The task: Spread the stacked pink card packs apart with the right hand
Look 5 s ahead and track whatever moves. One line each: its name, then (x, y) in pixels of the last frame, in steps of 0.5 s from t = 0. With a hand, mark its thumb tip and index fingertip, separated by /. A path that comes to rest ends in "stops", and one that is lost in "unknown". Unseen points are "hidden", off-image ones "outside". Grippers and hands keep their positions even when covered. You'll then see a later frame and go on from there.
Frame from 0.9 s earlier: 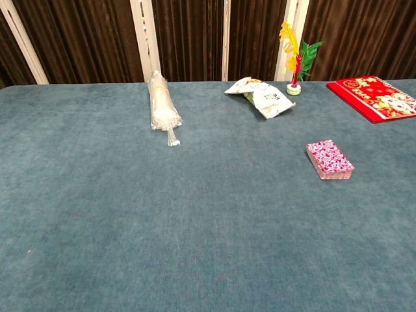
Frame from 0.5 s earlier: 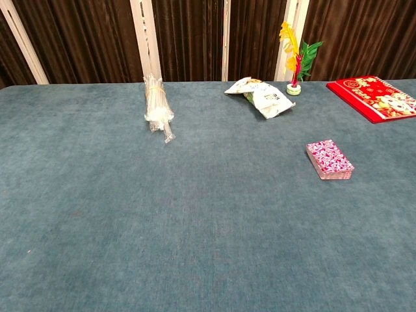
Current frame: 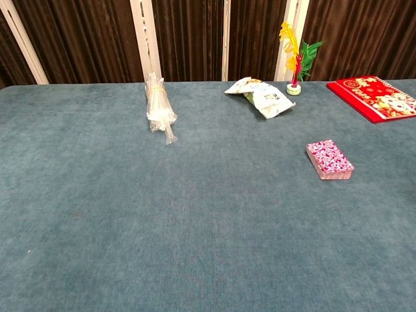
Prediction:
pink patterned card pack: (330, 157) (330, 157) (330, 157) (330, 157) (330, 157) (330, 157) (332, 150) (362, 147) (371, 156) (369, 160) (370, 162)
pink patterned card pack: (329, 160) (329, 160) (329, 160) (329, 160) (329, 160) (329, 160) (331, 153) (361, 150) (370, 158) (368, 162) (368, 164)
robot hand: outside (381, 155)/(349, 90) (325, 171)/(302, 120) (329, 180)/(305, 133) (330, 178)/(309, 136) (330, 178)/(311, 142) (331, 171)/(314, 135) (363, 168)/(345, 131) (369, 177)/(352, 140) (373, 181)/(353, 138) (373, 180)/(359, 144)

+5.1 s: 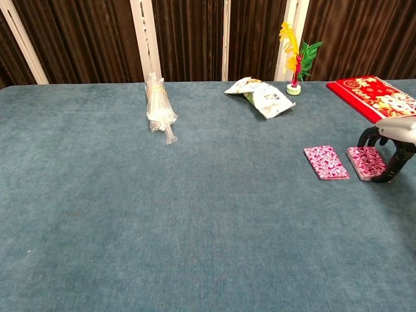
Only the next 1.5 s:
pink patterned card pack: (370, 162) (341, 139) (300, 146) (291, 155)
robot hand: (372, 179)/(360, 146) (348, 158)/(333, 122) (307, 166)/(292, 129) (297, 174)/(283, 139)

